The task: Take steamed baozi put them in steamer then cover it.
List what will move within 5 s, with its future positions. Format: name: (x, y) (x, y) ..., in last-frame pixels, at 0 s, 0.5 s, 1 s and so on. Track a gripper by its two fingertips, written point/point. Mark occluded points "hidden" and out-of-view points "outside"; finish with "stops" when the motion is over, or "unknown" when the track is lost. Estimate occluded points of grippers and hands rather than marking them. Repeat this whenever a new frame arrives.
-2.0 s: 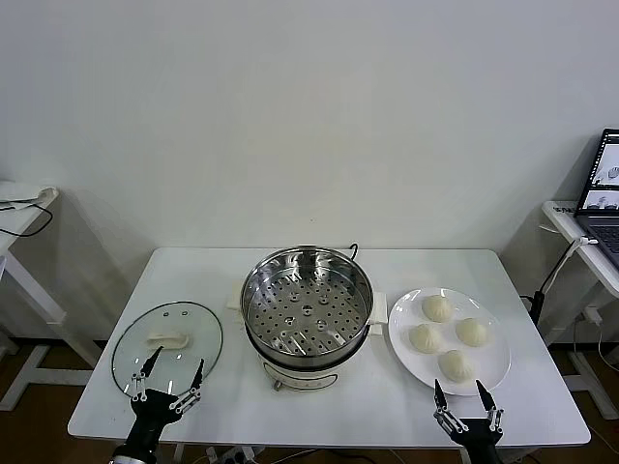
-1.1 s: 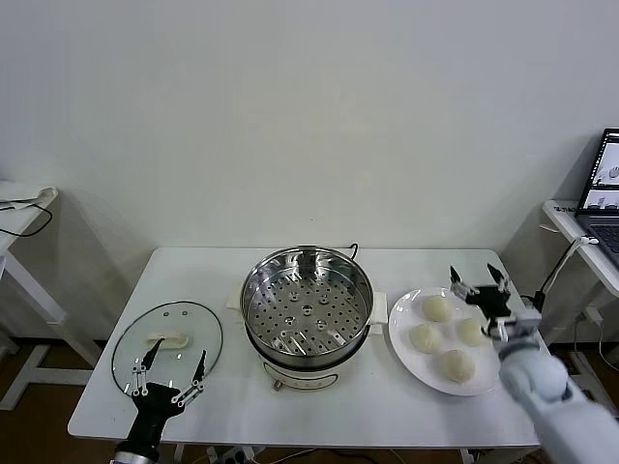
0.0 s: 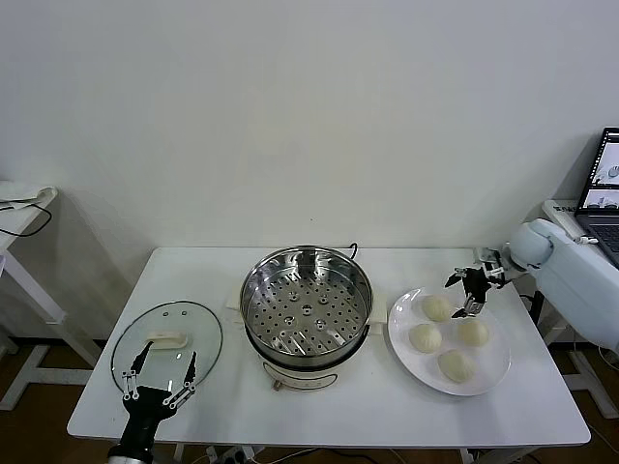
white baozi: (437, 308) (437, 308) (435, 299) (408, 265) (351, 246) (318, 270) (307, 281) stops
robot's right gripper: (451, 288)/(457, 318) (439, 293)/(447, 321) (438, 290)/(446, 313) (392, 235)/(411, 257) (326, 243)/(356, 254) (304, 274)/(334, 278) (292, 280)/(325, 284) (321, 251)/(355, 266) (414, 263)/(432, 294) (434, 305)/(445, 337) (431, 319)/(439, 352)

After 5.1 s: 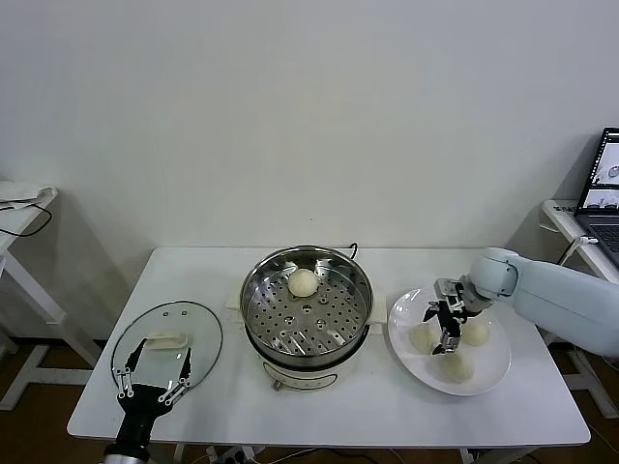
white baozi: (426, 337) (424, 336) (421, 310) (372, 270) (312, 284) (277, 303) (271, 310) stops
robot's left gripper: (143, 340)/(189, 349) (141, 339)/(188, 348) (139, 332)/(186, 341) (144, 328)/(191, 337) (146, 325)/(193, 335) (144, 325)/(192, 334) (142, 324)/(190, 334) (146, 325)/(193, 335) (146, 331)/(193, 340) (143, 334)/(190, 344) (142, 335)/(189, 344)
robot's right gripper: (429, 320)/(437, 352) (427, 324)/(433, 350) (418, 290)/(427, 314) (362, 255)/(377, 280) (304, 275)/(316, 299) (277, 292)/(287, 316) (274, 289)/(287, 322) (356, 265)/(374, 298) (449, 301)/(469, 335) (458, 336)/(477, 370) (454, 347)/(472, 379)

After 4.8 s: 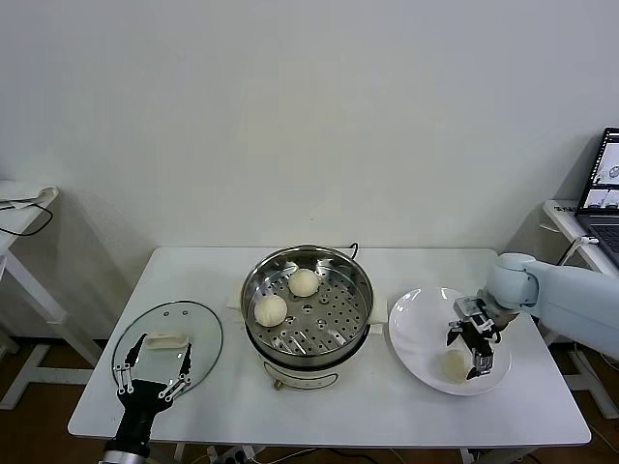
white baozi: (457, 365) (457, 365) (457, 352) (412, 274) (347, 282) (324, 319) (316, 328) (308, 337) stops
robot's left gripper: (143, 335)/(190, 344) (140, 335)/(188, 344) (136, 329)/(184, 338) (139, 327)/(187, 336) (138, 325)/(187, 334) (136, 325)/(185, 334) (137, 325)/(185, 334) (135, 324)/(183, 333) (138, 324)/(186, 333) (141, 327)/(189, 337) (142, 330)/(189, 340)
robot's right gripper: (454, 344)/(473, 378) (455, 349)/(471, 379) (452, 333)/(467, 360) (399, 259)/(423, 281) (335, 282)/(367, 292) (314, 316)/(346, 317) (304, 334)/(335, 331) (294, 332)/(334, 329) (359, 262)/(394, 283) (457, 268)/(475, 300) (478, 303)/(490, 334)

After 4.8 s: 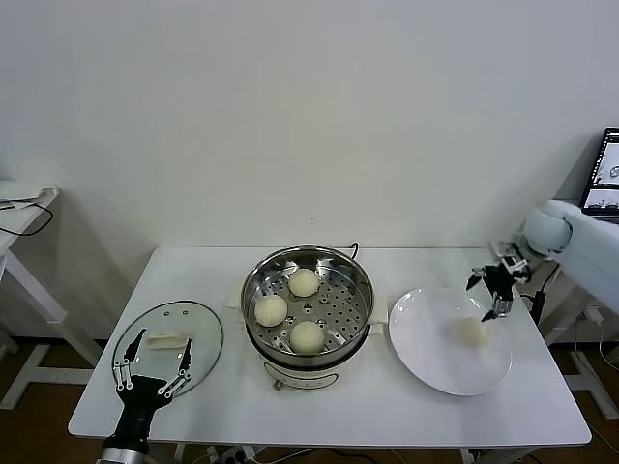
white baozi: (473, 332) (473, 332) (474, 332) (450, 300) (405, 262) (348, 281) (339, 299) (338, 305) stops
robot's left gripper: (142, 330)/(189, 340) (142, 332)/(189, 341) (141, 332)/(188, 341) (141, 327)/(189, 336) (143, 323)/(191, 333) (143, 322)/(191, 332) (138, 323)/(187, 332) (137, 323)/(185, 333) (137, 320)/(186, 330) (143, 311)/(191, 323) (143, 298)/(188, 313)
robot's right gripper: (475, 291)/(489, 322) (476, 314)/(487, 345) (474, 318)/(482, 343) (465, 292)/(475, 316) (398, 247)/(412, 272) (348, 271)/(362, 295) (338, 288)/(351, 311) (336, 292)/(350, 317) (333, 280)/(350, 311) (331, 218)/(332, 256) (402, 169)/(371, 195)

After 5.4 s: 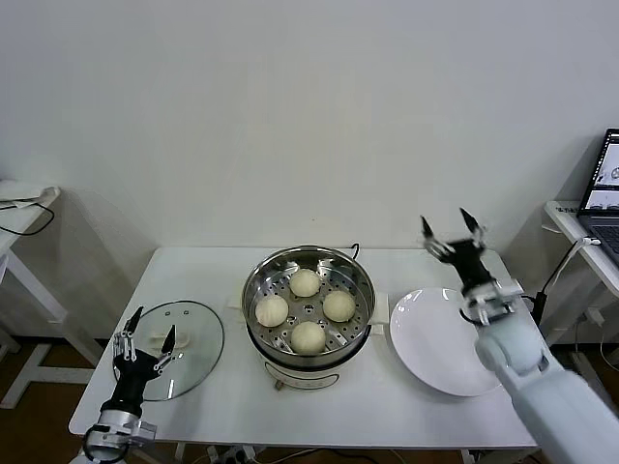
glass lid with white handle: (167, 350) (167, 350) (167, 350) (167, 350) (167, 350) (167, 350) (162, 348) (141, 316) (176, 292) (252, 286) (302, 288)
robot's left gripper: (141, 305)/(175, 324) (147, 322)/(166, 342) (158, 325)/(168, 345) (160, 317)/(168, 337) (160, 307)/(168, 327) (165, 311)/(170, 324) (166, 319)/(167, 322) (136, 290)/(138, 294) (152, 230)/(155, 234) (251, 229)/(254, 234) (299, 245)/(300, 250)
robot's right gripper: (467, 210)/(428, 217) (508, 272)/(469, 268) (510, 290)/(471, 283) (509, 295)/(469, 288) (509, 296)/(469, 289) (513, 293)/(473, 286) (510, 292)/(471, 286) (503, 290)/(464, 284) stops

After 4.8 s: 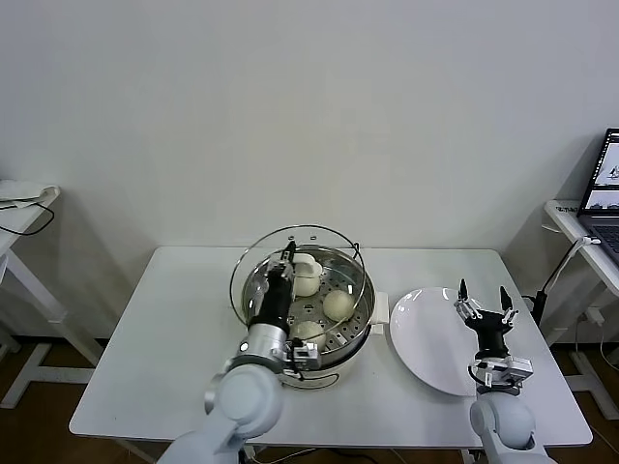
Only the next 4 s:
glass lid with white handle: (298, 283) (308, 295) (309, 299) stops
robot's left gripper: (289, 239)/(290, 244) (306, 252)/(306, 256) (310, 257)/(310, 261) (311, 258)/(311, 262) (311, 259)/(311, 264) (309, 260)/(309, 266) (303, 255)/(304, 274) (290, 256)/(297, 286) (233, 240)/(254, 270)
robot's right gripper: (506, 288)/(468, 280) (506, 290)/(468, 282) (503, 291)/(466, 283) (503, 292)/(465, 284) (502, 292)/(465, 284) (501, 292)/(463, 284) (497, 291)/(459, 284) (498, 287)/(460, 280) (491, 291)/(454, 285)

